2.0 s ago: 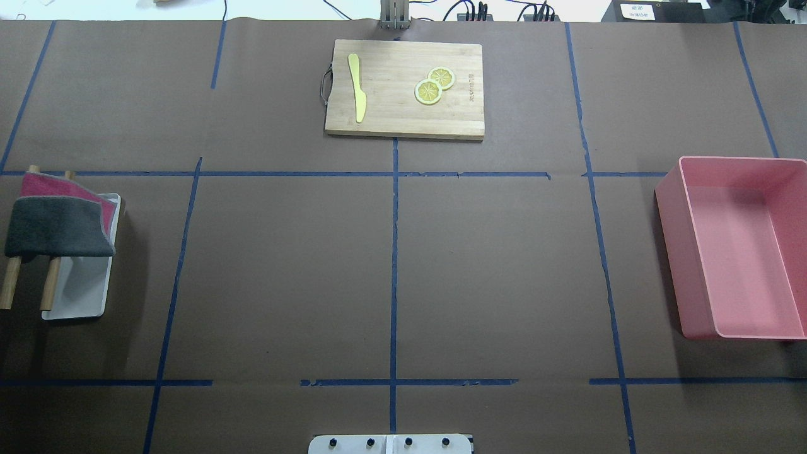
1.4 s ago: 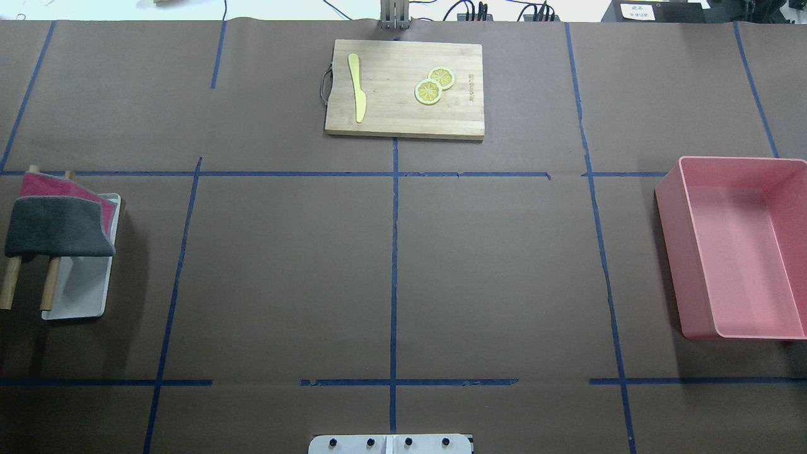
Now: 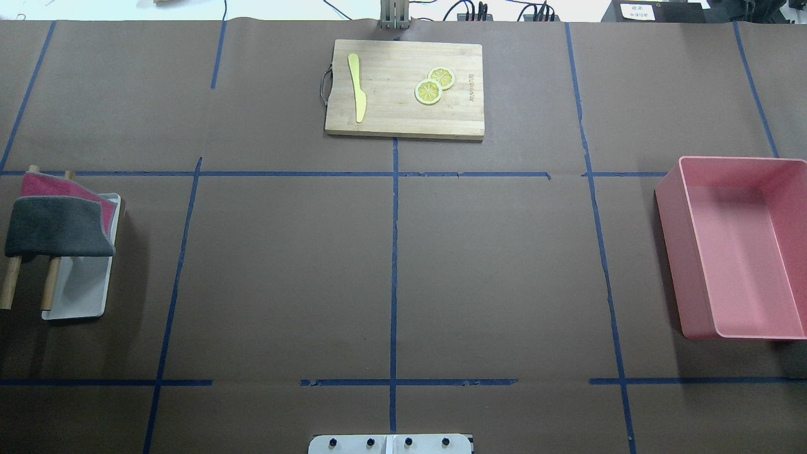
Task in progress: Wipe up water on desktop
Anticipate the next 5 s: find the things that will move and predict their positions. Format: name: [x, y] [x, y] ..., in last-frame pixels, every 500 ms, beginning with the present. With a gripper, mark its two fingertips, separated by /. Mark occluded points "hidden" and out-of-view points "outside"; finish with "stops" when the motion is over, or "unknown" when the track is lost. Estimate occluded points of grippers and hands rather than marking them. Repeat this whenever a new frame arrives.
robot's left gripper: outside outside outside outside/[7, 195] outside/[23, 205] outside/[29, 210] outside/[32, 209] [10, 213]/[30, 210] [16, 216]/[30, 214] stops

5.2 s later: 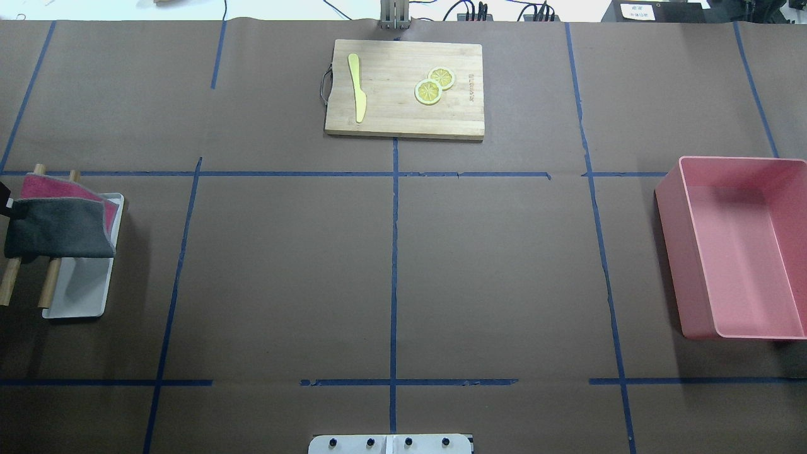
grey and pink cloth: [61, 219] [57, 214] [50, 206] [38, 193] [48, 174] [98, 147] [150, 124] [207, 127] [269, 128] [316, 134] [362, 155]
robot's left gripper: [17, 216]/[22, 215] [13, 212]/[14, 212] outside outside outside [51, 113]/[53, 112] [123, 98]/[125, 97] [194, 102]/[196, 101] [257, 97]/[259, 95] [303, 104]/[304, 102] [355, 124]/[356, 123]
robot's right gripper: outside outside outside outside outside outside [720, 76]/[771, 66] [568, 93]/[618, 83] [454, 159]/[503, 138] [404, 214]/[455, 184] [403, 221]/[453, 188]

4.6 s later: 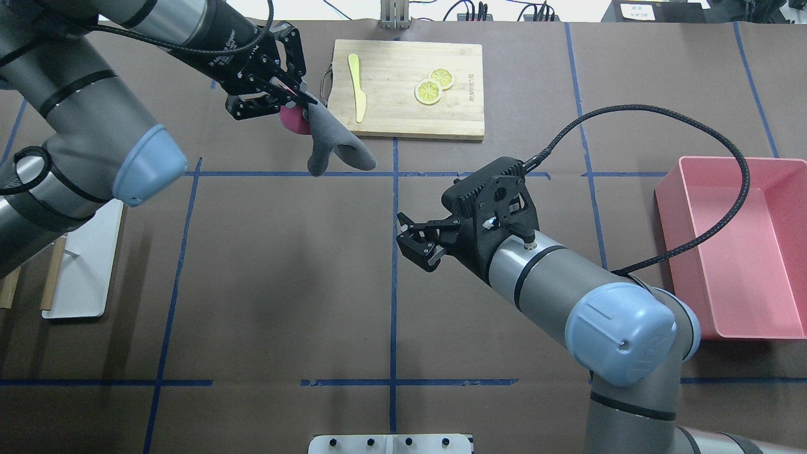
grey and pink cloth: [327, 135] [372, 161] [407, 183] [415, 196] [416, 197] [414, 195] [412, 194] [411, 194] [410, 185] [421, 182] [433, 179]
robot's left gripper: [312, 107]/[313, 106] [366, 128]/[367, 127] [397, 153]/[398, 152] [410, 169]/[411, 168] [408, 171]/[409, 169] [405, 170]/[407, 168] [406, 170]/[407, 168] [406, 170]/[407, 168] [396, 179]/[414, 155] [381, 189]/[420, 138] [353, 175]/[391, 122]
robot's right gripper: [403, 217]/[454, 186] [403, 222]/[453, 189] [401, 222]/[451, 189] [401, 221]/[450, 189] [401, 222]/[447, 191] [405, 216]/[438, 194] [416, 208]/[421, 205] stops

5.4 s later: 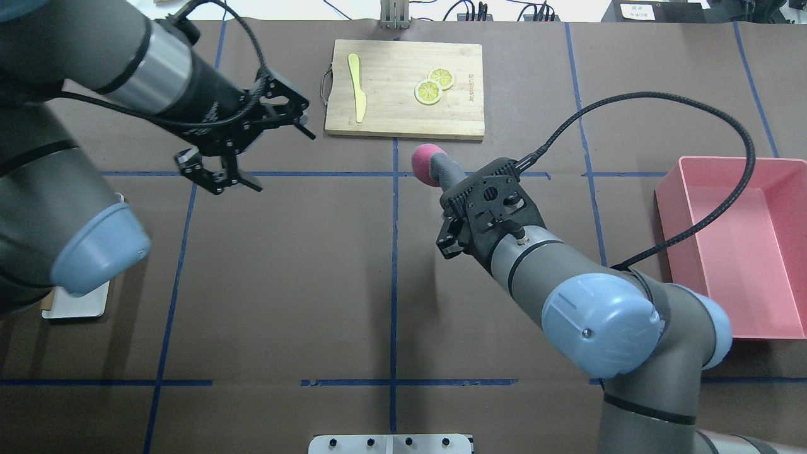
grey and pink cloth: [444, 177] [490, 177] [556, 194] [555, 225] [555, 256] [544, 280] [531, 301] [526, 306] [541, 271] [561, 244] [572, 237]
robot's left gripper: [262, 182]/[309, 135] [167, 188]/[224, 147] [71, 196]/[142, 167] [30, 203]/[104, 173] [24, 203]/[98, 176] stops
robot's right gripper: [455, 203]/[458, 201] [523, 194]/[526, 192] [578, 202]/[580, 200] [585, 221]/[587, 218] [551, 256]/[553, 254] [525, 288]/[527, 286] [507, 311]/[509, 309] [495, 318]/[497, 316] [513, 267]/[515, 266] [553, 221]/[555, 220] [557, 228]/[559, 227]

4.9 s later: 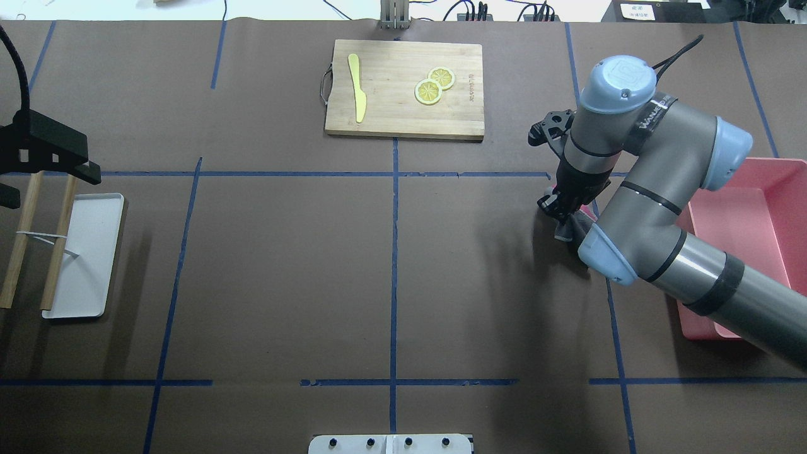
grey and pink cloth: [577, 228] [554, 269] [531, 309] [530, 310] [539, 294] [568, 243] [586, 201] [649, 168] [722, 171] [779, 205] [783, 217]
robot's left gripper: [20, 199]/[95, 177] [17, 199]/[93, 177] [12, 196]/[88, 174] [10, 195]/[86, 173] [11, 196]/[87, 174] [12, 196]/[87, 174] outside/[72, 177] outside/[2, 173] outside outside outside
robot's right gripper: [561, 221]/[563, 220] [537, 256]/[540, 255] [502, 304]/[505, 303] [491, 325]/[494, 324] [514, 280]/[517, 279] [549, 231]/[552, 230] [577, 187]/[580, 186] [650, 155]/[653, 153] [751, 157]/[754, 156] outside outside

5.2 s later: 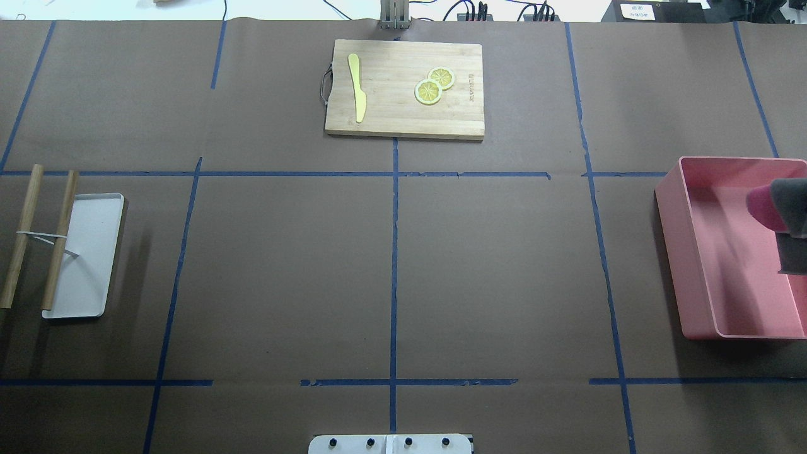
grey and pink cloth: [784, 221] [755, 238] [728, 255] stops
robot's right gripper: [806, 217]/outside [798, 192]/outside outside outside outside outside stops

